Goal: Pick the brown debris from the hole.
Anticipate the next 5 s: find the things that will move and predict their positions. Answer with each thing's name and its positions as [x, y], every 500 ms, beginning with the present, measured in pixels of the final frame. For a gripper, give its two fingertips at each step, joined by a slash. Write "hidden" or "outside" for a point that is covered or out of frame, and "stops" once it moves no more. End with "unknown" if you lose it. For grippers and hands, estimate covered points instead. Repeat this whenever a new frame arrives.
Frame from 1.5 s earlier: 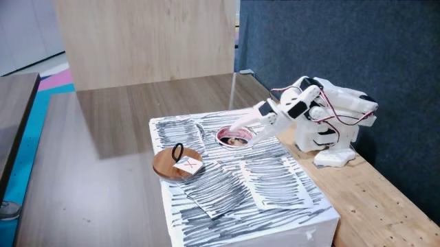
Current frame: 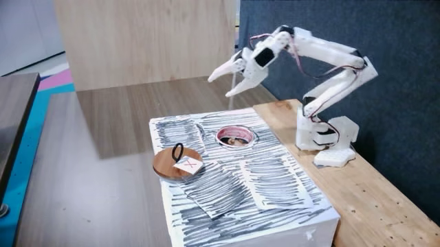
gripper: [221, 94]/[211, 85] [233, 109]/[220, 103] [242, 124]/[229, 121] [237, 123]/[225, 120] [241, 137]/[229, 134] [245, 143]/[232, 142] [240, 146]/[228, 144] [240, 145]/[228, 144] [238, 148]/[227, 146] [236, 147]/[227, 145] [236, 146]/[235, 146]

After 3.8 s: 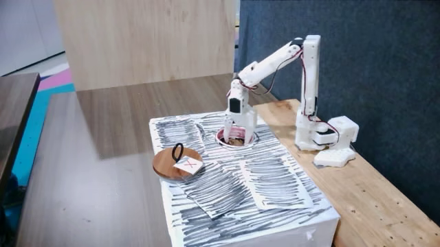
brown debris: [234, 142] [236, 142] [237, 142] [234, 135] [226, 112] [240, 118] [251, 140] [245, 163] [230, 163] stops
gripper: [240, 146]/[228, 144] [236, 147]/[225, 145] [236, 146]/[235, 146] [232, 142]/[231, 142] [218, 113]/[216, 112] [237, 126]/[235, 125] [248, 138]/[247, 138] [251, 143]/[240, 144] [251, 142]/[239, 148] stops

